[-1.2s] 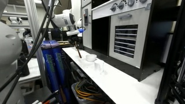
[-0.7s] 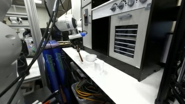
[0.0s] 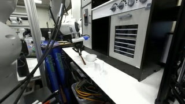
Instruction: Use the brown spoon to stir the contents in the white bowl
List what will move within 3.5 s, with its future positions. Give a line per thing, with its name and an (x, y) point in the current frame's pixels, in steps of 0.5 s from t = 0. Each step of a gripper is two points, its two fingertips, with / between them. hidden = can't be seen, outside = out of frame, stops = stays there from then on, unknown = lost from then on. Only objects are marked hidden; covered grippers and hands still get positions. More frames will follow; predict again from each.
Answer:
gripper: (81, 55)/(80, 55) (81, 56)/(80, 56) (81, 57)/(80, 58) (83, 57)/(79, 58) (84, 53)/(77, 55) (83, 43)/(75, 45) (81, 38)/(73, 39) (79, 33)/(71, 34)

